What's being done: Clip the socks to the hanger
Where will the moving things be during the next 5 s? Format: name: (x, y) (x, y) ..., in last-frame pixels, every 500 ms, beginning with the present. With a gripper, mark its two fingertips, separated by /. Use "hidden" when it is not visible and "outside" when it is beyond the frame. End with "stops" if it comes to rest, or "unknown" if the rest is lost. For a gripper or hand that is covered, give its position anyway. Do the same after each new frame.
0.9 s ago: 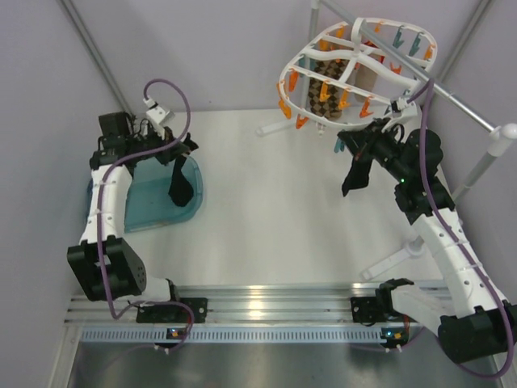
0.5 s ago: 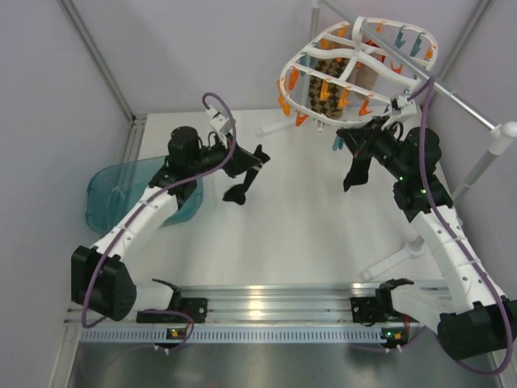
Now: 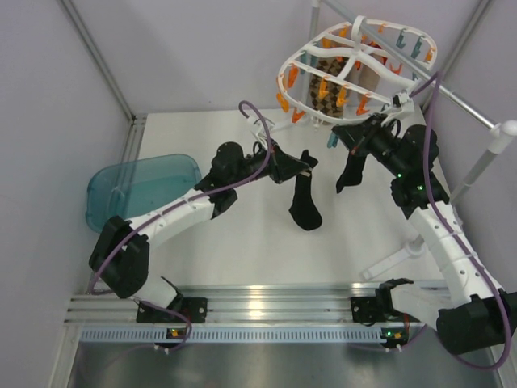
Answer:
black sock with pale stripes: (305, 198) (317, 176) (322, 176) (324, 176) (325, 176) (328, 178) (331, 179) (332, 178) (328, 170) stops
beige and red sock: (370, 71) (370, 72) (369, 74) (368, 75) (367, 76) (365, 77) (365, 78) (363, 79) (364, 78) (367, 75) (369, 73)
robot's left gripper: (308, 164)/(308, 165) (321, 152)/(321, 152) (326, 153)/(327, 153) (329, 150)/(329, 150) (331, 151)/(331, 151) (333, 151)/(333, 152) (336, 154)/(336, 154) (336, 151)/(336, 151) (334, 146)/(334, 146) (330, 142)/(331, 142) (330, 146)/(330, 147)

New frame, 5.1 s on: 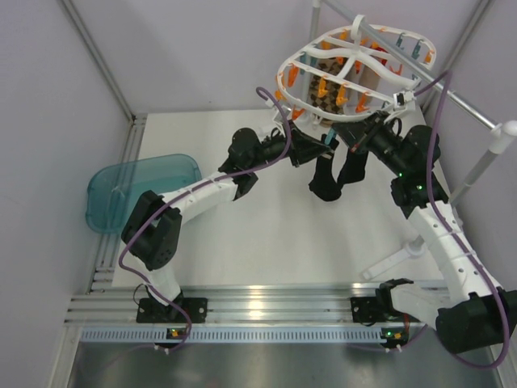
black sock with pale stripes: (325, 173) (325, 172) (330, 171) (341, 171) (350, 202) (354, 187) (355, 184) (348, 186) (351, 186) (346, 185) (347, 181)
black sock with pale stripes: (355, 164) (356, 165) (363, 163) (368, 186) (372, 194) (375, 184) (375, 184) (375, 185) (376, 183) (373, 181) (370, 179)
white round clip hanger: (356, 72) (357, 72) (357, 73) (355, 82) (377, 93) (377, 93) (369, 92) stops
brown argyle sock: (326, 86) (326, 86) (326, 86) (327, 89) (333, 101) (350, 98) (336, 108) stops
beige and red sock: (370, 73) (370, 73) (368, 72) (364, 78) (380, 85) (393, 83) (382, 91) (371, 88) (375, 94) stops
robot's left gripper: (330, 146)/(330, 147) (331, 147)/(331, 148) (322, 143)/(328, 153) (265, 147)/(279, 159) (210, 170)/(232, 177) (208, 175)/(230, 184) (218, 167)/(237, 178) (237, 142)/(253, 153) (265, 132)/(278, 144) (246, 139)/(261, 147) (211, 164)/(233, 169)
robot's right gripper: (334, 124)/(335, 124) (329, 127)/(336, 127) (324, 131)/(340, 131) (332, 152)/(355, 146) (337, 176)/(362, 169) (332, 177)/(356, 168) (338, 179)/(365, 162) (346, 186)/(372, 161) (349, 196)/(368, 166) (349, 217)/(361, 187) (349, 229)/(367, 200)

